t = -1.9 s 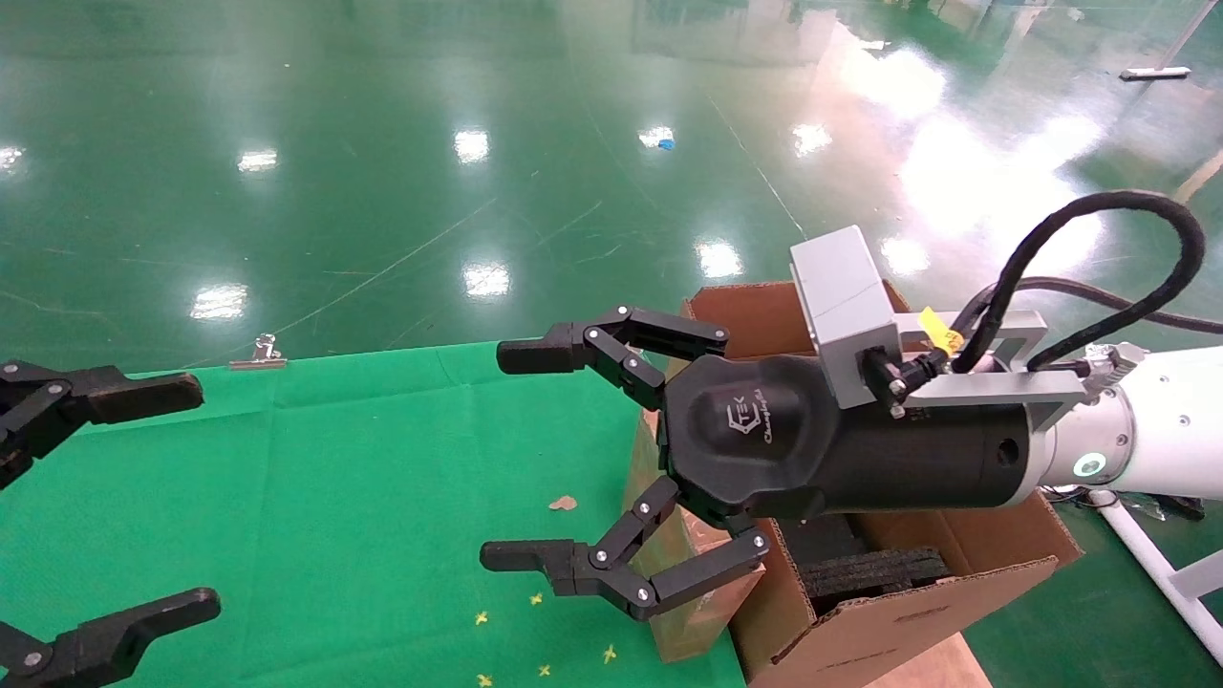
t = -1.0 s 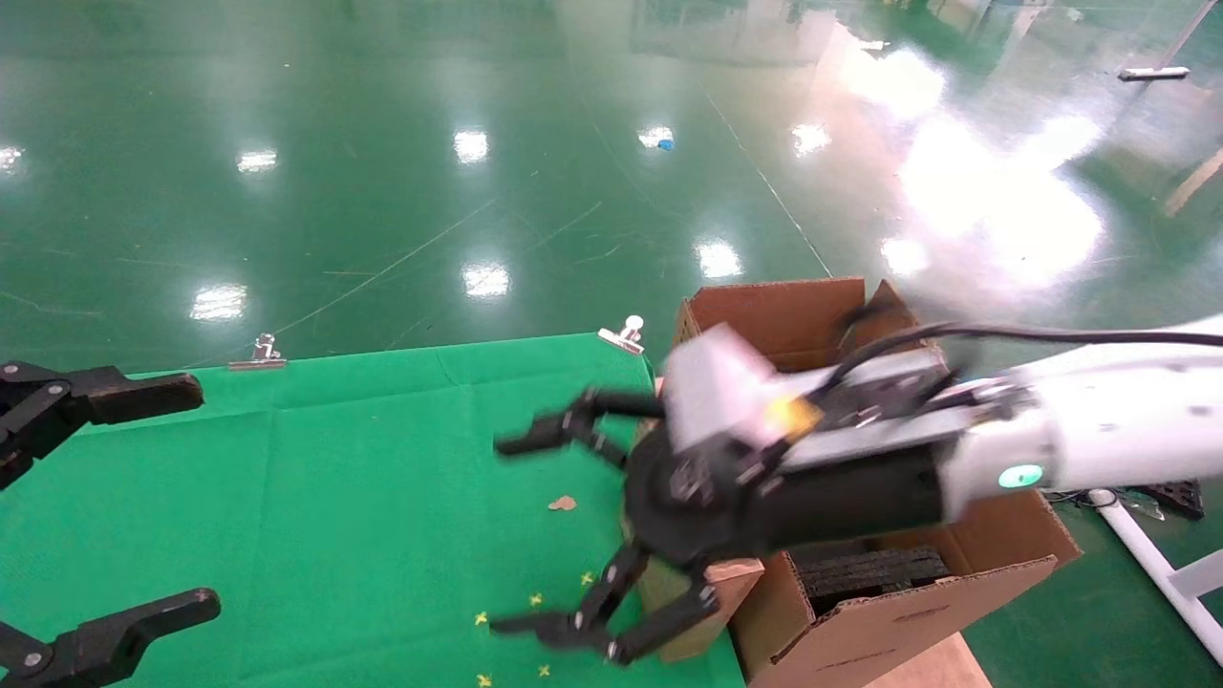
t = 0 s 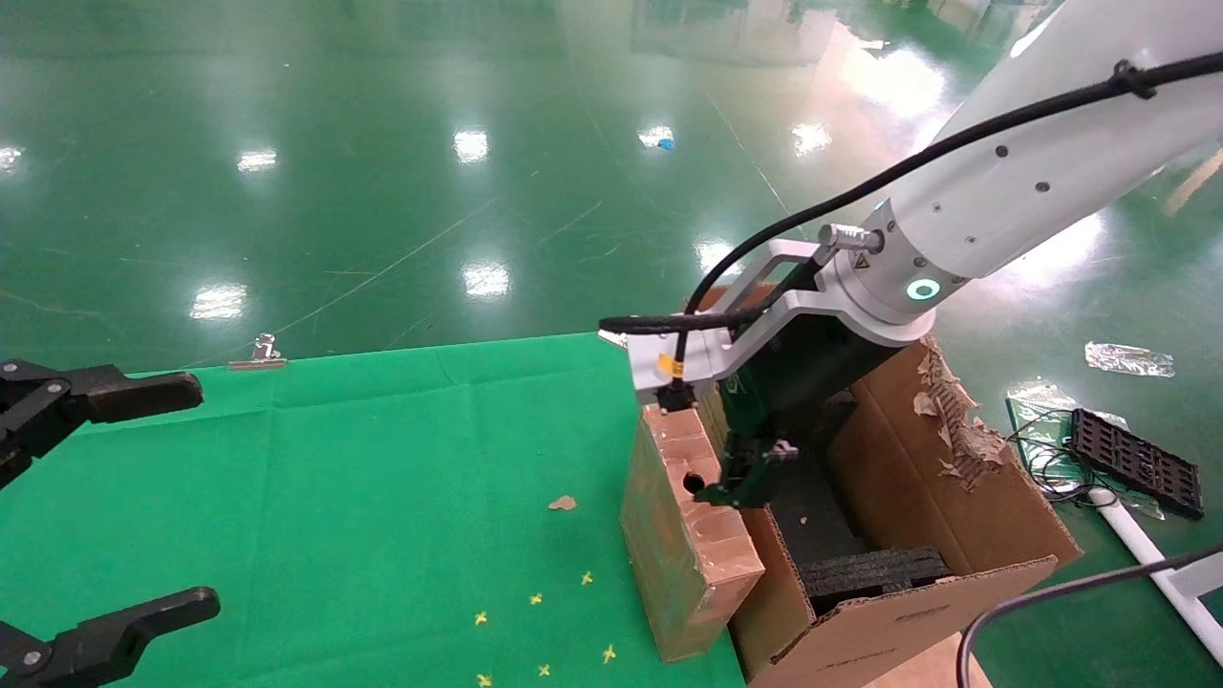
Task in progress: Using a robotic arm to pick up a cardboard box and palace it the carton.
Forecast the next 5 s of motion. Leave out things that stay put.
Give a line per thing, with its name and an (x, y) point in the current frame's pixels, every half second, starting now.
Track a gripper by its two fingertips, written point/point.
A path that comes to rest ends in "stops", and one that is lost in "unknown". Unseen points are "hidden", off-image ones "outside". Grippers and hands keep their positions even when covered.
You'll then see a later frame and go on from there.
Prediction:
small taped cardboard box: (690, 529) (690, 529) (690, 529) (690, 529) (690, 529) (699, 529) (671, 468) (827, 223) (911, 334) (922, 422) (908, 455)
robot's left gripper: outside/(44, 483) outside/(44, 483) outside/(44, 483) outside/(44, 483) outside/(44, 484) (63, 685)/(55, 490) (92, 634)/(85, 515) (106, 588)/(103, 548) (106, 573)/(106, 561) (105, 592)/(102, 544) (89, 642)/(81, 511)
robot's right gripper: (686, 522)/(665, 433) (718, 534)/(697, 447) (698, 513)/(717, 436) (667, 515)/(719, 470) (668, 538)/(719, 494) (686, 556)/(726, 518) (676, 472)/(695, 452) (800, 247)/(813, 241) (917, 354)/(931, 351) (933, 431)/(947, 429) (912, 473)/(925, 471)

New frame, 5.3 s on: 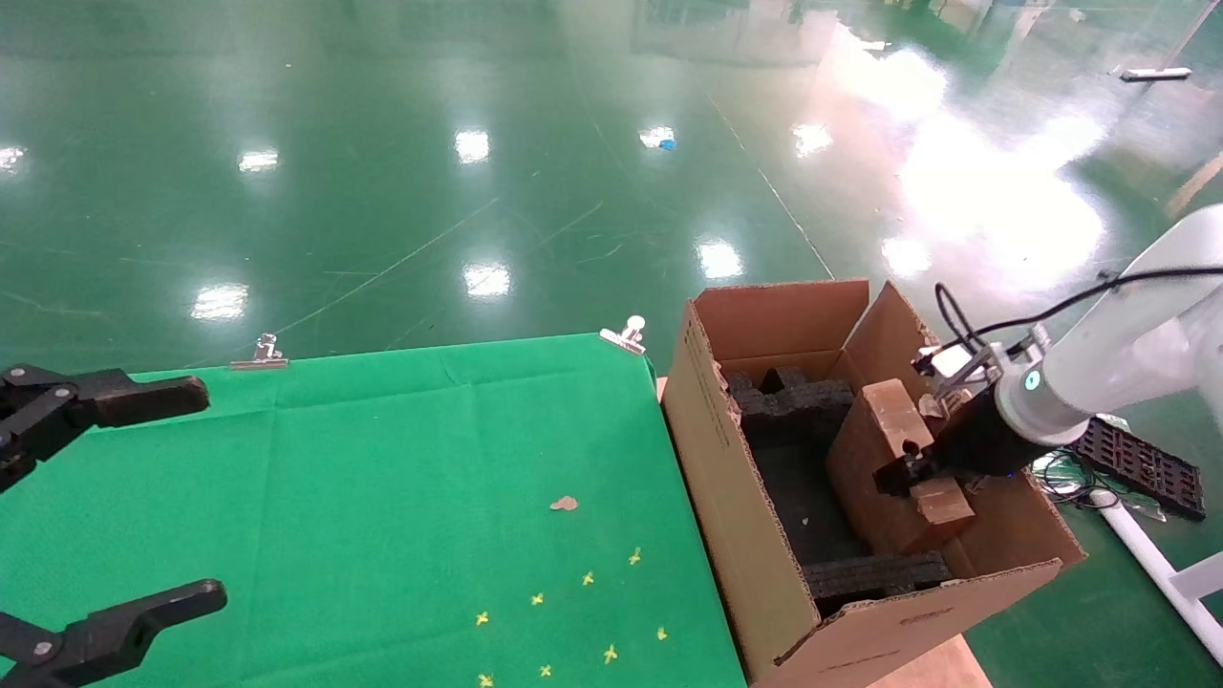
small taped cardboard box: (898, 470) (896, 477) (896, 482) (873, 491) (858, 497) stops
robot's left gripper: (71, 673)/(63, 495) outside/(45, 484) stops
robot's right gripper: (900, 493)/(913, 491) (897, 510)/(910, 508) (897, 506)/(913, 504) (884, 482)/(919, 477) (866, 355)/(920, 347) (865, 213)/(924, 201) (742, 238)/(790, 217) (629, 295)/(667, 255) (552, 376)/(579, 300) (512, 523)/(522, 383) (509, 581)/(512, 415)

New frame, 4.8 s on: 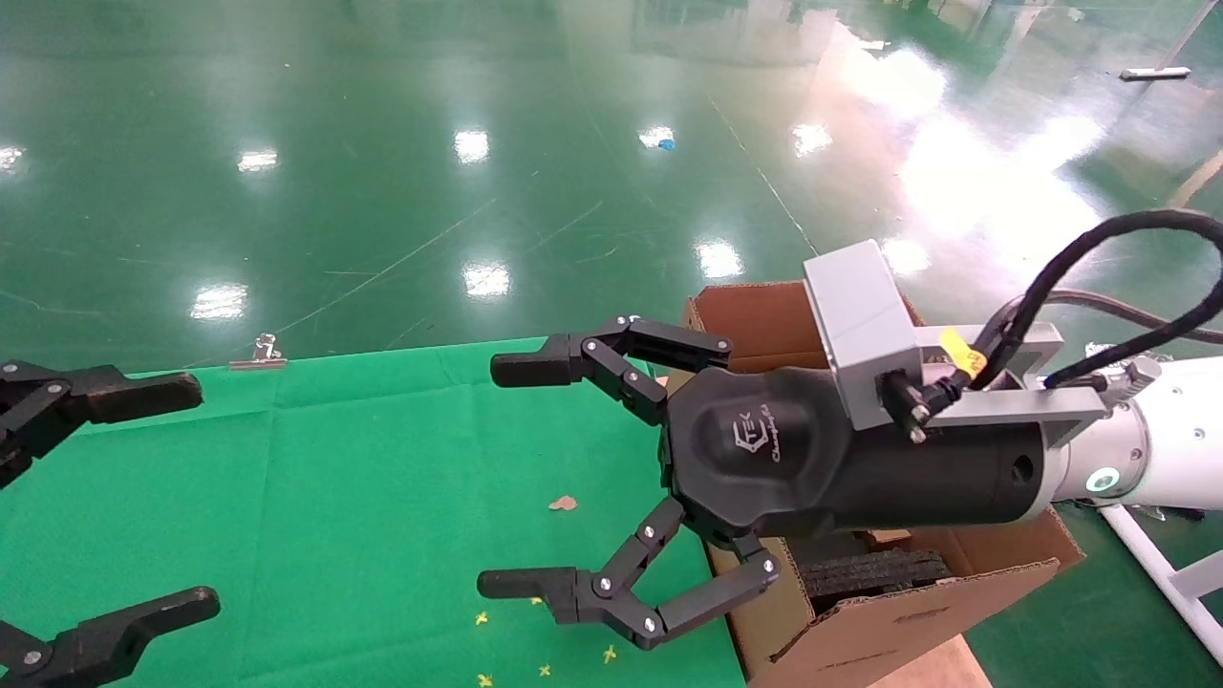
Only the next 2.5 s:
robot's right gripper: (508, 582)/(511, 416) (509, 568)/(514, 408) (510, 560)/(515, 404) stops

